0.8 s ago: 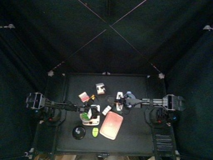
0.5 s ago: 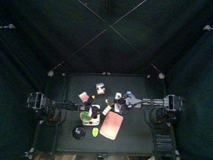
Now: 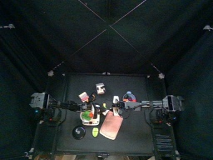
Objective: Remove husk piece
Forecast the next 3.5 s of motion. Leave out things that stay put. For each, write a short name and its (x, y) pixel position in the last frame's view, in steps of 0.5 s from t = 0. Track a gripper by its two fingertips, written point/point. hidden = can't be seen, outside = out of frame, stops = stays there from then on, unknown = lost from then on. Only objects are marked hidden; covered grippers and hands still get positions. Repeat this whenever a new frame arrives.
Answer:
left gripper: (102, 112)/(102, 106) (103, 111)/(102, 105) (103, 110)/(103, 104) (104, 109)/(103, 104) (104, 107)/(103, 104) stops

